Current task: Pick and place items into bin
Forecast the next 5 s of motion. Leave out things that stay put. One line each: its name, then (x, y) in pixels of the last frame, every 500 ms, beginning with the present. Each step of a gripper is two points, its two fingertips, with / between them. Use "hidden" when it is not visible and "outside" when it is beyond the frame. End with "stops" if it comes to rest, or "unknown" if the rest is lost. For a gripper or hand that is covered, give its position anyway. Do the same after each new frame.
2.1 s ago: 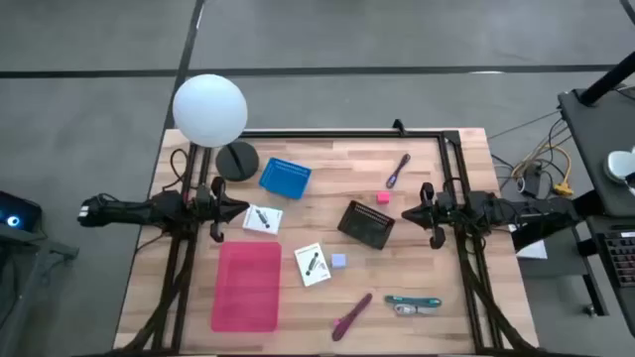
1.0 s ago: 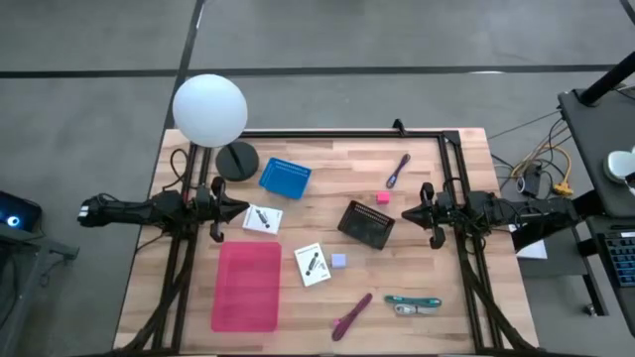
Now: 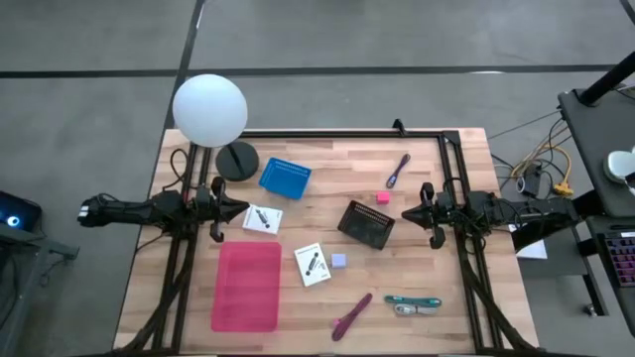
robot's left gripper: (251, 207)/(251, 207) (251, 207)/(251, 207) (251, 207)/(251, 207) (246, 200)/(246, 200) (230, 186)/(230, 186) (226, 173)/(225, 182) (231, 167)/(229, 177) (240, 165)/(239, 176) stops
robot's right gripper: (400, 215)/(400, 215) (400, 215)/(400, 215) (401, 212)/(401, 212) (408, 182)/(408, 182) (415, 175)/(415, 174) (419, 175)/(418, 169) (406, 174)/(410, 165) (397, 189)/(402, 178) (387, 192)/(391, 182) (385, 194)/(387, 182) (382, 202)/(382, 189)

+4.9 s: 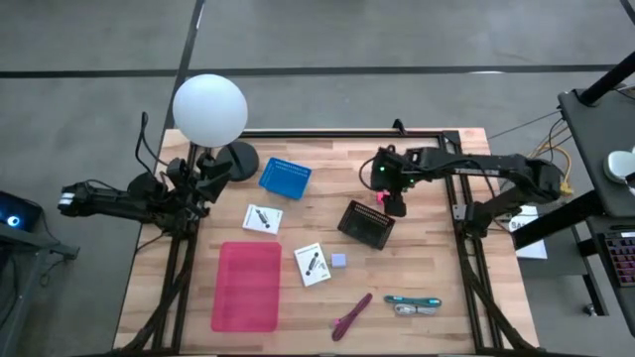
pink cube: (383, 197) (383, 197) (383, 197) (382, 198) (380, 193) (378, 184) (373, 182) (365, 192) (361, 204) hidden hidden
robot's right gripper: (382, 201)/(382, 188) (384, 203)/(383, 187) (385, 205)/(383, 191) (383, 203)/(382, 192) (383, 201)/(383, 194) (380, 193)/(382, 186) (372, 182)/(377, 178) (363, 193)/(369, 190) (358, 218)/(363, 213) (359, 231)/(363, 226) (370, 237)/(374, 231)

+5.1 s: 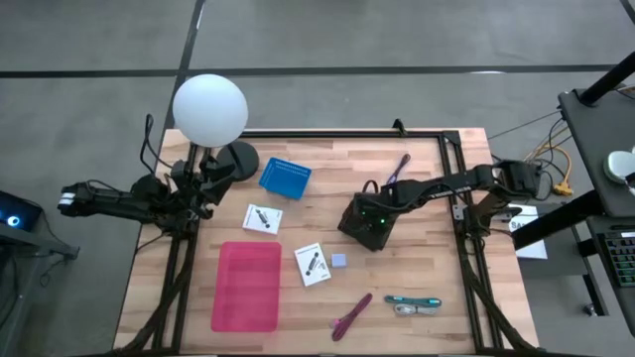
robot's right gripper: (370, 238)/(374, 232) (375, 242)/(379, 235) (375, 243)/(379, 234) (366, 241)/(370, 231) (348, 219)/(350, 209) (370, 188)/(369, 176) (383, 182)/(381, 171) (392, 190)/(388, 180) stops

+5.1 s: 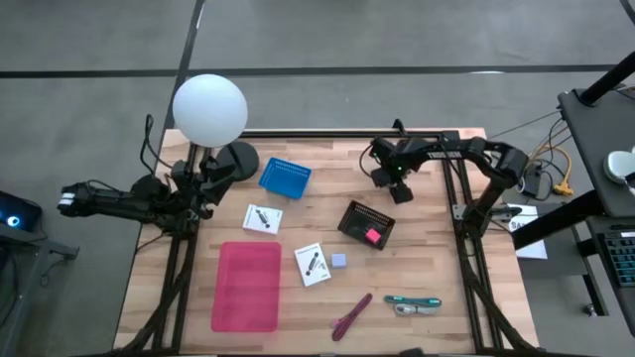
purple whisk: hidden hidden hidden hidden (407, 178) (388, 175) (365, 166) (337, 150) (317, 148) (309, 155) (308, 159)
robot's left gripper: (244, 169)/(242, 179) (244, 169)/(242, 179) (244, 169)/(242, 179) (244, 169)/(242, 179) (244, 169)/(242, 179) (244, 169)/(242, 179) (244, 169)/(242, 179) (244, 169)/(242, 179) (245, 169)/(244, 180) (252, 172)/(252, 183) (268, 175)/(268, 187)
robot's right gripper: (392, 191)/(388, 178) (393, 192)/(389, 181) (392, 191)/(391, 186) (393, 189)/(393, 189) (385, 178)/(385, 178) (367, 168)/(367, 168) (345, 154)/(345, 154) (326, 129)/(326, 129) (311, 120)/(311, 120) (306, 134)/(306, 134) (305, 136)/(305, 136)

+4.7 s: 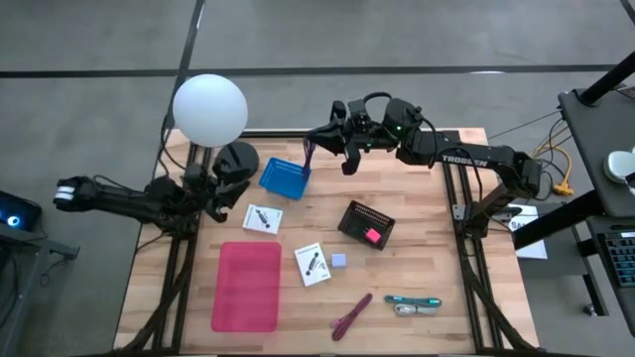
robot's left gripper: (257, 173)/(256, 184) (276, 176)/(276, 187) (295, 177)/(297, 190) (303, 170)/(307, 183) (308, 166)/(312, 178) (308, 165)/(312, 174) (310, 169)/(310, 170) (309, 169)/(309, 169) (309, 169)/(309, 169) (306, 169)/(306, 170) (301, 177)/(301, 177)
robot's right gripper: (305, 135)/(305, 135) (305, 136)/(305, 136) (305, 137)/(305, 137) (304, 139)/(304, 139) (304, 140)/(304, 140) (304, 142)/(304, 142) (304, 142)/(304, 142) (307, 146)/(306, 144) (313, 147)/(312, 138) (343, 150)/(341, 140) (354, 164)/(353, 154)

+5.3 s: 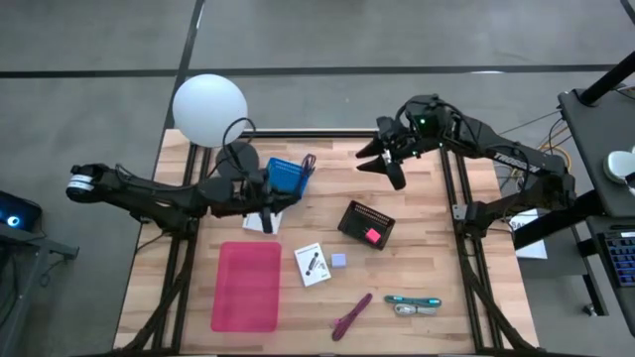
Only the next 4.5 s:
purple whisk: (304, 177) (303, 197) (292, 230) (276, 240) (259, 250) (253, 255) (253, 258) stops
robot's left gripper: (300, 194)/(300, 194) (297, 214)/(297, 214) (278, 242)/(278, 242) (248, 256)/(248, 256) (241, 259)/(241, 259) (239, 258)/(239, 258) (236, 258)/(237, 260) (238, 257)/(239, 267) (265, 245)/(269, 253) (302, 227)/(303, 237)
robot's right gripper: (356, 169)/(355, 159) (363, 182)/(362, 174) (364, 184)/(365, 176) (366, 189)/(368, 182) stops

